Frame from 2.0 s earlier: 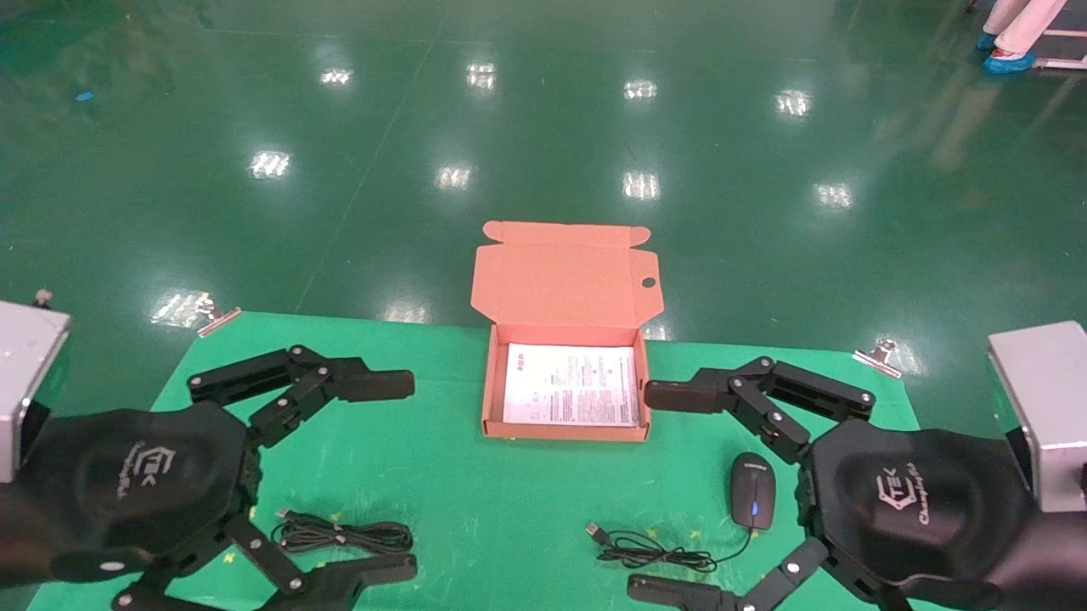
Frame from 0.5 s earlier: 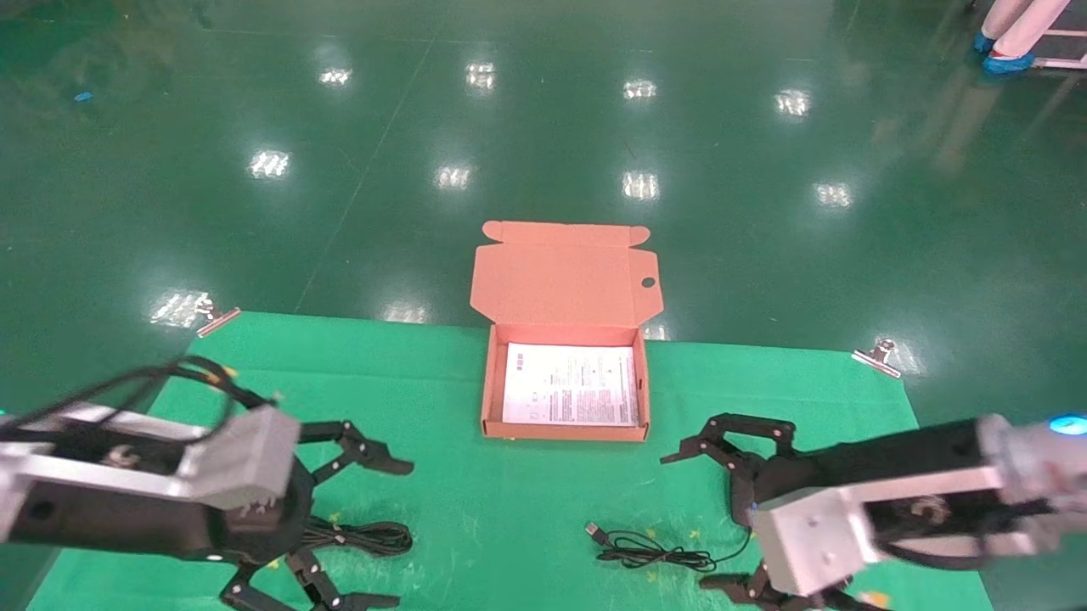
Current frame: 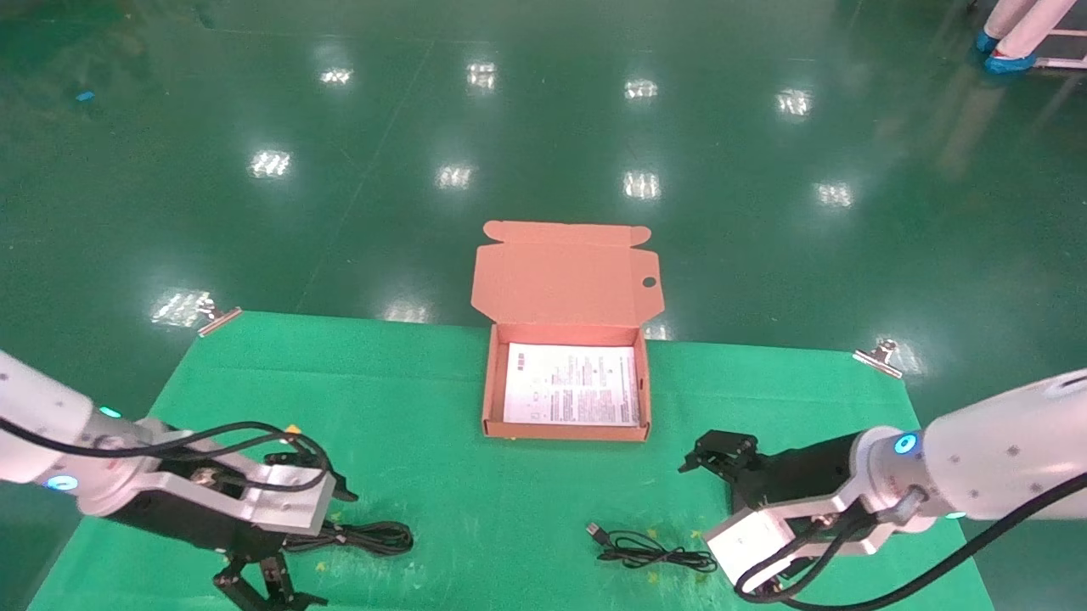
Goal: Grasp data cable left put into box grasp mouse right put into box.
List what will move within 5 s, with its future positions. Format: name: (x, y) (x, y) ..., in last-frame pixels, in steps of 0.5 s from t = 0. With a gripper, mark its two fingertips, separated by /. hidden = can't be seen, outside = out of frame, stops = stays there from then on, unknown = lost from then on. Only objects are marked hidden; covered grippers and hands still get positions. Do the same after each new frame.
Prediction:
black coiled data cable: (343, 535) (343, 535) (343, 535) (343, 535) (343, 535) (346, 537) (337, 538) (351, 440) (382, 277) (372, 235) (337, 273)
black wired mouse: (752, 492) (752, 492) (752, 492) (752, 492) (752, 492) (752, 492) (750, 489) (697, 408) (609, 275) (572, 249) (569, 292)
robot's left gripper: (323, 598)/(350, 516) (324, 583)/(343, 510) (336, 576)/(346, 508) (333, 578)/(341, 514) (340, 569)/(345, 525) (343, 560)/(346, 534) (344, 552)/(346, 540) (326, 478)/(327, 471) (364, 314)/(365, 307) (391, 219)/(390, 212) (343, 282)/(343, 276)
robot's right gripper: (732, 558)/(689, 491) (723, 579)/(689, 512) (687, 594)/(665, 524) (686, 588)/(667, 523) (679, 580)/(666, 535) (674, 572)/(667, 545) (673, 560)/(670, 549) (718, 412)/(718, 407) (651, 198)/(651, 192) (564, 121)/(564, 115) (550, 193)/(550, 188)

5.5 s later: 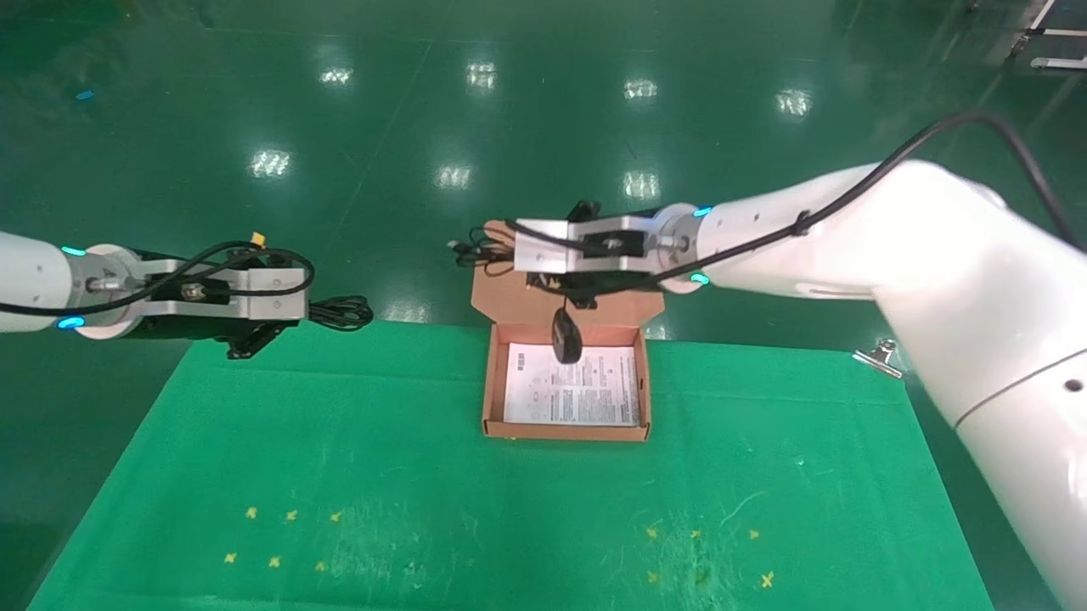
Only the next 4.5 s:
black coiled data cable: (301, 311) (301, 311) (301, 311) (369, 323) (448, 343) (530, 364) (554, 372) (562, 376) stops
black wired mouse: (566, 336) (527, 390) (540, 401) (559, 406) (563, 407) stops
robot's left gripper: (296, 320)/(296, 314) (294, 322)/(294, 316) (299, 324)/(299, 318) (393, 330)/(393, 324) (500, 340)/(500, 334) (535, 370)/(536, 365) (537, 375)/(538, 368) (529, 345)/(531, 328) (524, 326)/(522, 281) (527, 377)/(508, 310)
robot's right gripper: (528, 274)/(528, 269) (525, 324)/(525, 319) (545, 333)/(546, 327) (582, 318)/(588, 301) (668, 309)/(684, 265) (697, 328)/(719, 267) (701, 332)/(723, 267) (701, 297)/(724, 231) (699, 264)/(722, 193) (653, 365)/(679, 298)

